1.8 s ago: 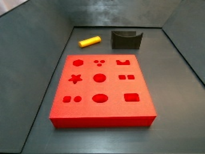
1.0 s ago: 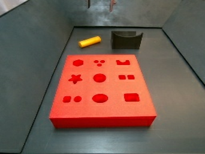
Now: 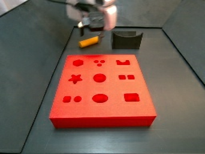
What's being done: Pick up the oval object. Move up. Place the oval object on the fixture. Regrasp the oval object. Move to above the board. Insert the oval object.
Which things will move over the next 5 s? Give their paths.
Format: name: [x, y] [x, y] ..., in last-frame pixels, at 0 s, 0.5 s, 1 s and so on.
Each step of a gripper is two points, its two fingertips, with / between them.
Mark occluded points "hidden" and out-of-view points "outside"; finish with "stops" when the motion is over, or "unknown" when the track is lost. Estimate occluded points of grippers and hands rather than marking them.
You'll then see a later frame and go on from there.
yellow oval peg: [90, 42] [90, 42] [89, 42] [89, 42] [89, 42] [90, 42] [91, 42] [90, 33] [90, 23] [89, 10] [88, 1]
gripper: [99, 43]/[83, 38] [97, 44]/[83, 39] [96, 47]/[83, 41] [94, 49]/[81, 43] [88, 48]/[83, 45] [89, 48]/[83, 45] [90, 48]/[85, 45] [89, 39]/[84, 36] [89, 29]/[83, 27] [88, 16]/[82, 14] [89, 4]/[81, 3]

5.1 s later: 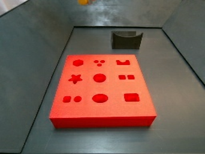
yellow oval peg: [88, 0] [96, 0] [104, 1] [113, 1] [121, 2] [126, 3] [128, 6] [127, 20] [126, 34] [126, 36] [126, 36]
gripper: [91, 4]/[83, 3] [102, 4]/[92, 3] [111, 4]/[101, 4] [120, 4]/[110, 4] [128, 4]/[118, 5] [135, 4]/[125, 5] [136, 5]/[126, 5] [133, 21]/[124, 20] [133, 34]/[124, 34] [137, 35]/[120, 35] [141, 24]/[121, 24]

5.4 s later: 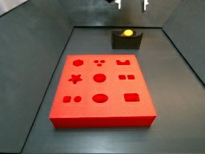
gripper: [144, 12]/[122, 11] [148, 1]/outside [147, 2]/outside [146, 2]/outside [145, 0]/outside outside outside [140, 5]/[118, 5] [136, 21]/[117, 21] [135, 33]/[116, 33] [135, 34]/[117, 35]

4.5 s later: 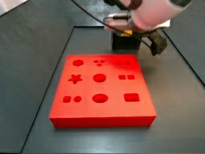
yellow oval peg: [126, 36] [126, 36] [127, 26] [130, 13] [131, 2] hidden hidden hidden hidden hidden [118, 27]
gripper: [135, 33]/[116, 33] [135, 34]/[117, 35] [132, 29]/[123, 29] [135, 11]/[126, 10] outside outside outside outside outside outside [128, 16]/[110, 15]

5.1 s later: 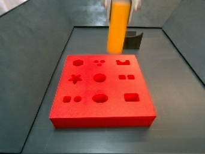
yellow oval peg: [118, 27] [108, 47] [102, 62] [103, 67] [108, 66] [108, 71] [109, 76] [107, 79] [104, 80] [104, 80] [103, 82]
gripper: [128, 24]/[111, 23] [117, 45]/[99, 45] [108, 56]/[90, 56] [114, 63]/[95, 64] [118, 60]/[99, 61] [120, 65]/[102, 66] [118, 71]/[101, 72] [116, 73]/[99, 74] [114, 74]/[97, 75] [113, 75]/[96, 75] [112, 76]/[95, 77]

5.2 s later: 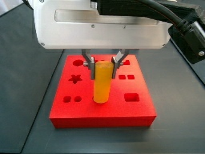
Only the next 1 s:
yellow oval peg: [103, 82] [102, 85] [101, 90]
gripper: [112, 76]/[95, 77] [111, 80]/[94, 80] [109, 86]/[94, 87]

